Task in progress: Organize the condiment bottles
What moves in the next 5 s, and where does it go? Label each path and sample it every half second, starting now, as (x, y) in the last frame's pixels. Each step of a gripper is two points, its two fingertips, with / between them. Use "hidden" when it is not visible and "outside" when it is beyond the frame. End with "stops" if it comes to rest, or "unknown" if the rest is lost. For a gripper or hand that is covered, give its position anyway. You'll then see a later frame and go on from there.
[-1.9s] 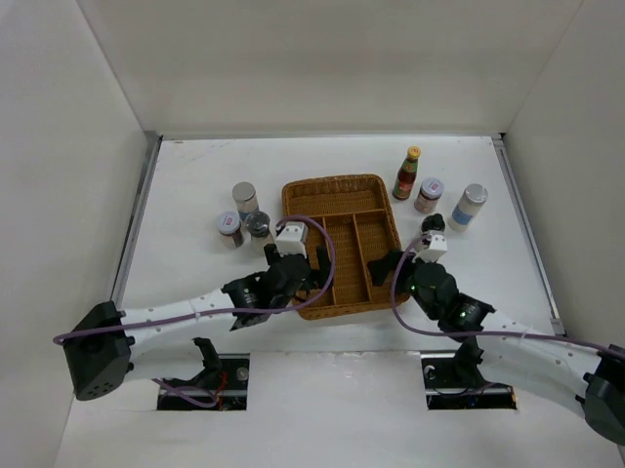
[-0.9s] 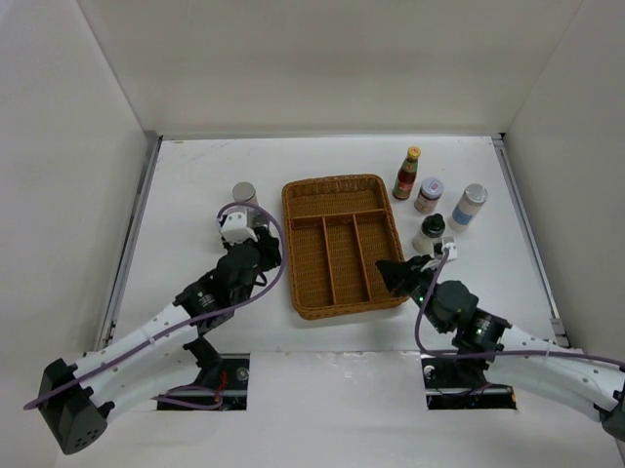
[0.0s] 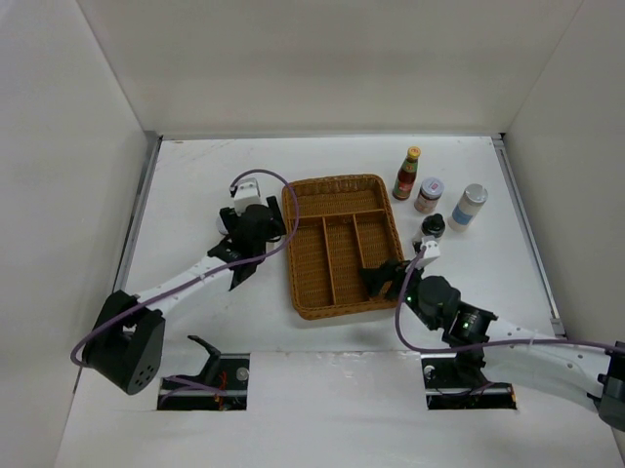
brown wicker tray: (345, 246) (345, 246) (345, 246) (345, 246) (345, 246) (342, 235) stops
white bottle with black cap: (429, 234) (429, 234) (429, 234) (429, 234) (429, 234) (429, 234) (429, 234) (429, 234) (426, 232) (388, 198) (338, 181)
robot's left gripper: (246, 223)/(274, 217) (260, 214)/(283, 212) (291, 169)/(314, 168) (297, 179)/(318, 178) (295, 173)/(330, 172) (275, 211)/(311, 210) (284, 237)/(317, 241) (291, 243)/(323, 248) (292, 239)/(323, 243) (278, 233)/(309, 232) (281, 235)/(312, 234)
robot's right gripper: (358, 269)/(379, 265) (360, 268)/(380, 264) (370, 265)/(374, 264) (350, 296)/(362, 291) (338, 322)/(343, 319) (329, 306)/(342, 299) (405, 217)/(435, 226) (424, 226)/(455, 237) (421, 217)/(443, 224) (384, 179)/(407, 182) (329, 166)/(349, 165)

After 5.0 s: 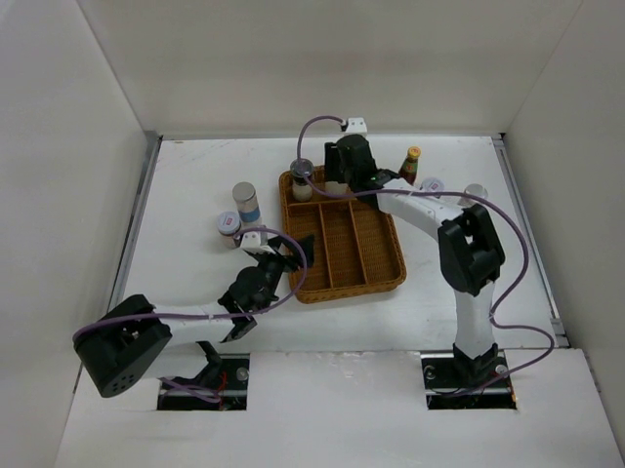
sauce bottle with yellow cap: (406, 174) (406, 174) (406, 174) (406, 174) (405, 165) (369, 164) (362, 170) stops
tall shaker with blue label: (247, 205) (247, 205) (247, 205) (247, 205) (247, 205) (247, 205) (247, 205) (247, 205) hidden hidden (283, 194)
robot's left gripper: (281, 235)/(312, 234) (283, 234)/(313, 234) (283, 235)/(313, 235) (283, 235)/(313, 235) (283, 236)/(313, 235) (283, 236)/(313, 236) (283, 236)/(313, 236) (275, 220)/(298, 217) (235, 194)/(267, 181) (234, 196)/(254, 189) (257, 182)/(280, 178)
robot's right gripper: (329, 167)/(349, 165) (327, 166)/(356, 164) (408, 128)/(439, 134) (407, 150)/(419, 152) (409, 131)/(423, 132) (365, 142)/(378, 142) (352, 153)/(375, 153) (376, 153)/(402, 156) (374, 221)/(397, 224) (366, 225)/(391, 227) (367, 223)/(392, 225)

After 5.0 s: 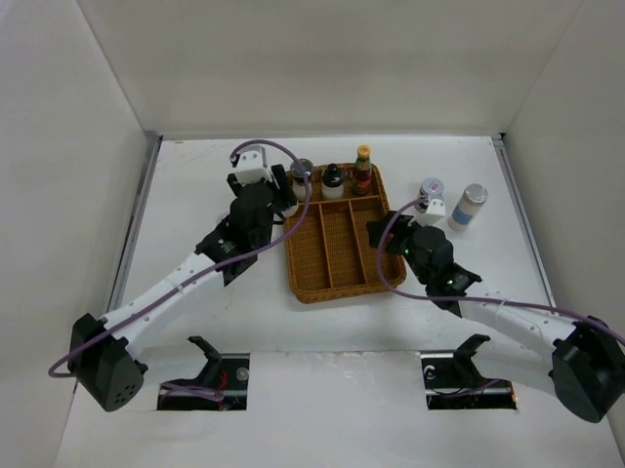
tall shaker with blue label: (283, 194) (297, 206) (308, 216) stops
small jar with white lid: (229, 230) (229, 230) (229, 230) hidden hidden hidden hidden hidden (312, 254) stops
tall shaker with blue label: (468, 207) (468, 207) (468, 207) (468, 207) (468, 207) (468, 207) (468, 207) (468, 207) (468, 207) (461, 202) (444, 190)
robot's left gripper: (262, 182)/(285, 178) (295, 203)/(316, 204) (278, 200)/(312, 199) (218, 227)/(250, 215) (216, 226)/(234, 217) (252, 228)/(276, 226) (301, 239)/(323, 245) (300, 239)/(331, 248) (263, 228)/(297, 226) (252, 237)/(285, 229) (252, 238)/(285, 230)
robot's right gripper: (368, 222)/(392, 225) (369, 221)/(394, 224) (369, 221)/(394, 224) (369, 221)/(395, 224) (367, 223)/(394, 226) (368, 223)/(394, 226) (394, 220)/(395, 220) (406, 201)/(425, 209) (472, 170)/(503, 190) (465, 186)/(491, 199) (458, 181)/(481, 191)

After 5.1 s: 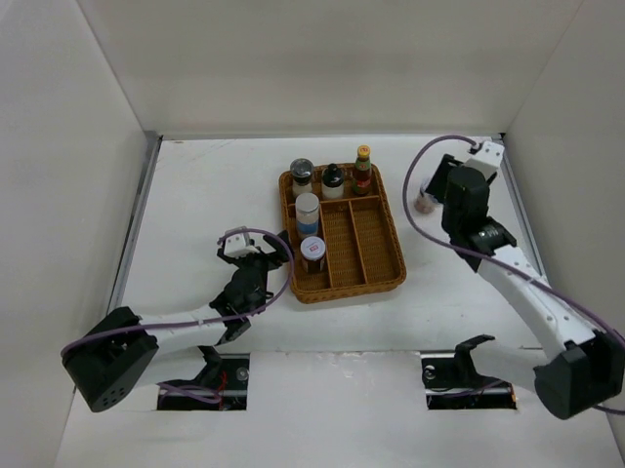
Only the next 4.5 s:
tall shaker with blue label: (439, 187) (342, 199) (335, 206) stops
small jar with white lid: (429, 195) (429, 195) (429, 195) hidden (428, 195) (426, 195) hidden (347, 260) stops
robot's left gripper: (252, 238)/(284, 230) (253, 238)/(284, 229) (254, 238)/(285, 229) (254, 238)/(285, 229) (255, 239)/(286, 231) (255, 240)/(286, 231) (250, 238)/(280, 228) (247, 239)/(276, 227) (243, 241)/(273, 228) (241, 238)/(270, 223)
robot's right gripper: (441, 172)/(465, 180) (337, 188)/(359, 186) (327, 194)/(348, 192) (380, 158)/(412, 164) (420, 178)/(449, 189) (418, 188)/(440, 195) (334, 211)/(358, 207) (335, 254)/(357, 248) (364, 211)/(396, 211) (417, 215)/(444, 230)

